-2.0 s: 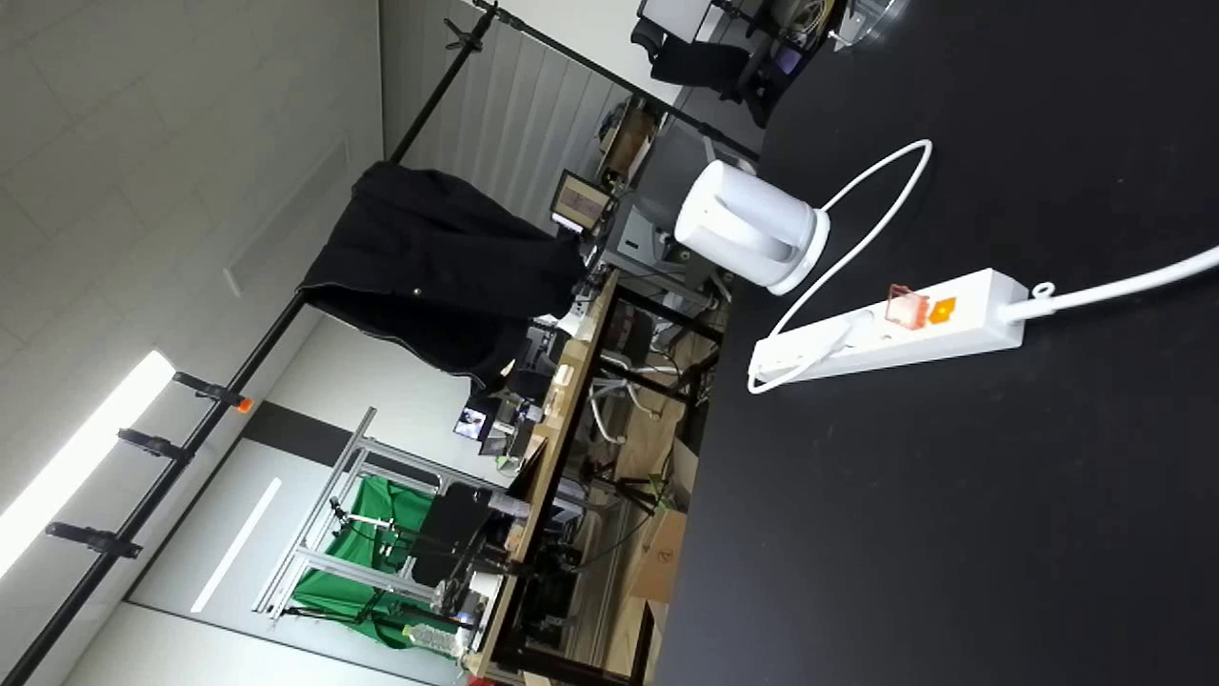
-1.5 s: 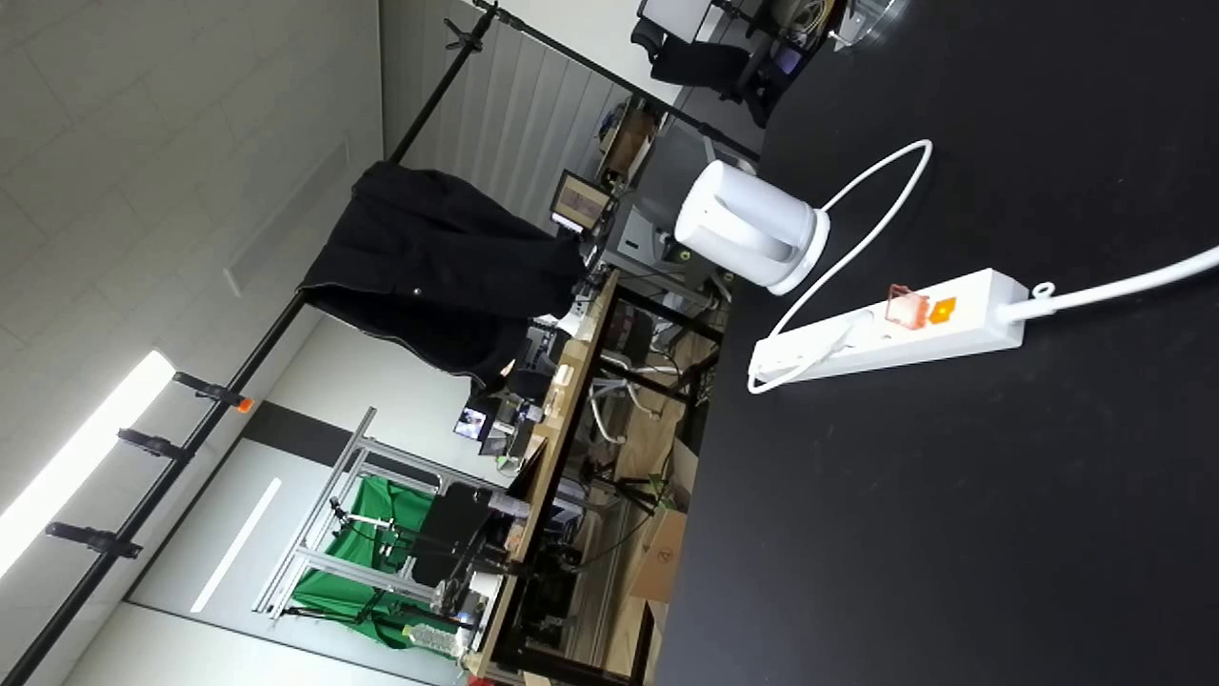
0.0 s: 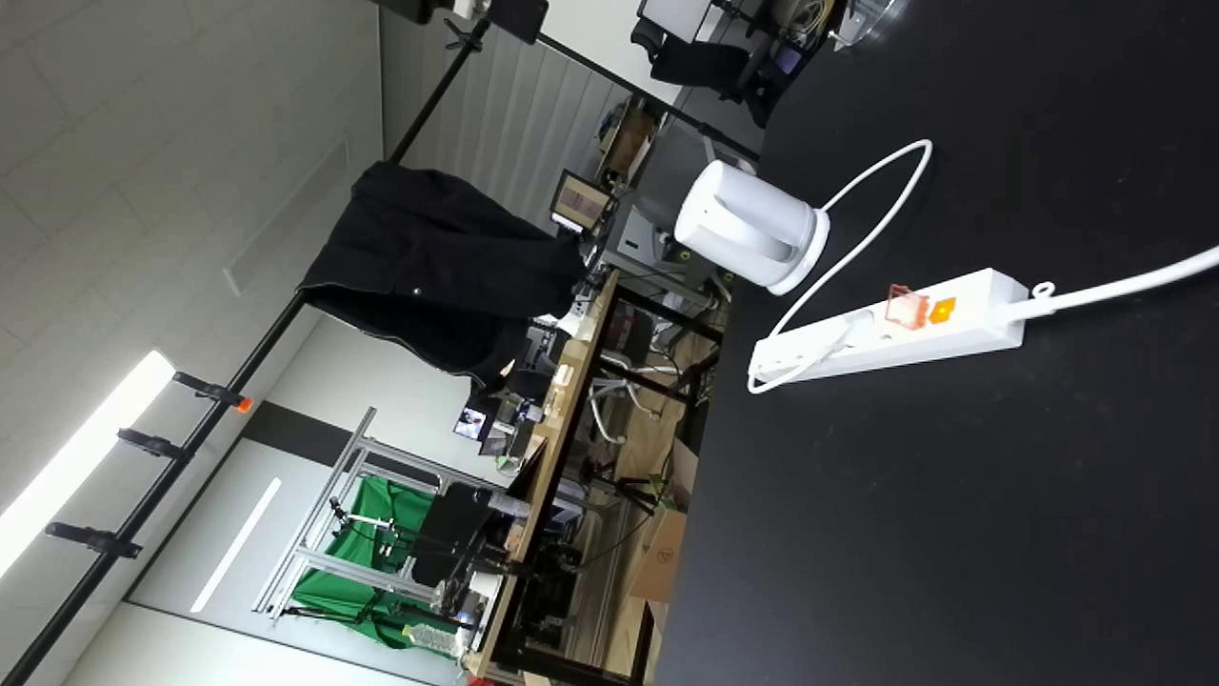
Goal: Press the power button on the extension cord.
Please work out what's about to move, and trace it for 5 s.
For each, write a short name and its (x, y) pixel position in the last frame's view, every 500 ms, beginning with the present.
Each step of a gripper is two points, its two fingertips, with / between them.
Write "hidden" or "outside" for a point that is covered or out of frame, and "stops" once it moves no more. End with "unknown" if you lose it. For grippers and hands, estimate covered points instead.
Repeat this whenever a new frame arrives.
black robot gripper: (535, 38)/(547, 8) (597, 50)/(610, 20) (674, 134)/(685, 115) (792, 180)/(806, 160) (792, 186)/(806, 167) (792, 192)/(806, 173) (826, 225)/(840, 207) (863, 260)/(876, 244) (893, 287)/(907, 272) (908, 291)/(922, 276) (922, 295)/(937, 279)

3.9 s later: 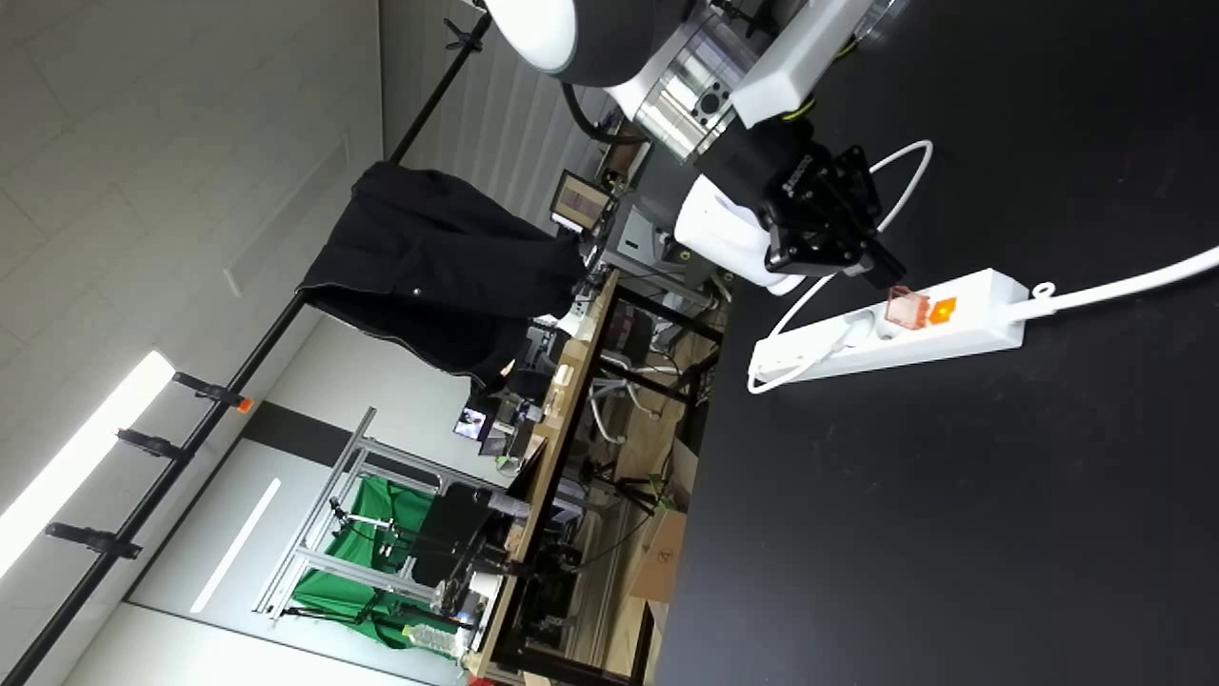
black robot gripper: (890, 286)/(903, 271) (904, 290)/(918, 274) (918, 294)/(933, 278) (932, 298)/(947, 283) (935, 308)/(949, 293) (937, 316)/(950, 301) (938, 315)/(949, 300) (939, 315)/(947, 300) (943, 316)/(949, 302) (952, 317)/(956, 304) (937, 308)/(941, 293)

